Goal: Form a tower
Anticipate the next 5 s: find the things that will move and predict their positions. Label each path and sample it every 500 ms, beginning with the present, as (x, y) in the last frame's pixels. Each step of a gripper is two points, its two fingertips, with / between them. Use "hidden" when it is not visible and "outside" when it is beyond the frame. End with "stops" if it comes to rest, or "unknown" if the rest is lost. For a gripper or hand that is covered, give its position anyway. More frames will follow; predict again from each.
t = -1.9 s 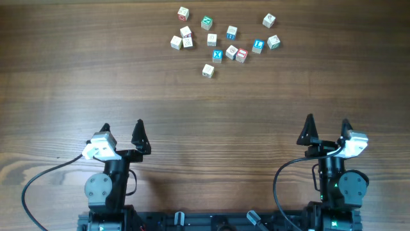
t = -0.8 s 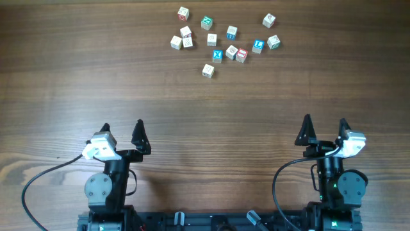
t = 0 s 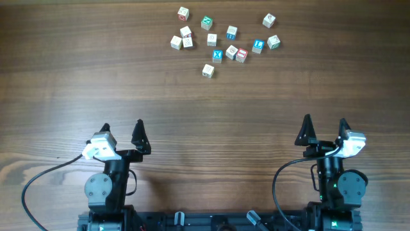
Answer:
robot's left gripper: (108, 124)/(139, 120) (108, 115)/(140, 116) (128, 35)/(159, 36) (174, 32)/(203, 35) (199, 65)/(222, 78) (206, 67)/(216, 73) (208, 71)/(214, 74) (232, 111)/(238, 111) (224, 110)/(230, 109) (223, 110)/(230, 109) (234, 110)/(244, 110)

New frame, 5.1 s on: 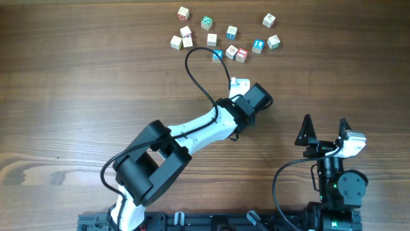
robot's left gripper: (233, 109)/(242, 109) (233, 108)/(243, 109) (234, 108)/(242, 109) (227, 107)/(245, 108) (201, 13)/(224, 13) (204, 50)/(224, 51) (210, 61)/(215, 61) (236, 62)/(243, 64) (234, 67)/(241, 68) (234, 69)/(241, 69) (240, 99)/(246, 100)

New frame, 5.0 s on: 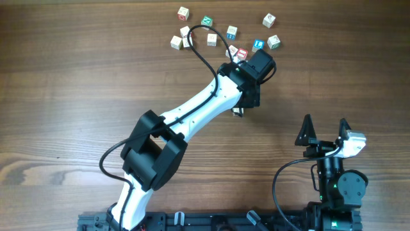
robot's left gripper: (240, 99)/(246, 100) (237, 105)/(245, 105) (239, 106)/(246, 106) (232, 105)/(240, 104) (235, 106)/(243, 106) (233, 105)/(242, 104) (233, 105)/(242, 104) (231, 105)/(245, 104) (225, 106)/(254, 104) stops

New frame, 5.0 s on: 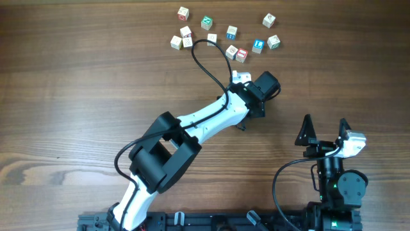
robot's left gripper: (225, 107)/(253, 106) (226, 107)/(251, 107) (228, 108)/(251, 108) (231, 108)/(248, 108) (233, 108)/(246, 108) (235, 108)/(245, 108) (236, 108)/(243, 108) (233, 108)/(246, 108) (236, 111)/(245, 110) (237, 110)/(244, 110) (233, 109)/(247, 110)

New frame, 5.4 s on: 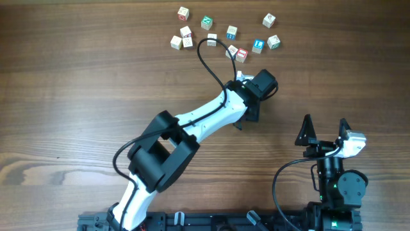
robot's left gripper: (230, 108)/(249, 111) (231, 68)/(264, 76) (182, 34)/(215, 32) (171, 25)/(204, 20) (189, 35)/(218, 32) (199, 38)/(223, 38) (205, 35)/(214, 35) (208, 20)/(221, 21) (186, 53)/(214, 51) (170, 40)/(199, 34) (178, 56)/(195, 54)

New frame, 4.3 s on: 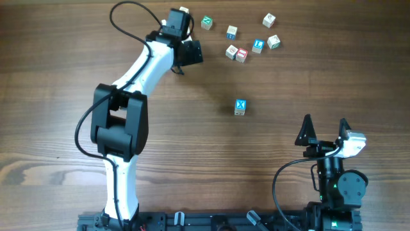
robot's left gripper: (170, 62)/(197, 56) (176, 58)/(196, 55) (179, 54)/(193, 53) (181, 56)/(190, 55) (211, 53)/(222, 54) (235, 85)/(243, 86) (242, 92)/(247, 93) (244, 89)/(250, 90) (242, 93)/(248, 94) stops

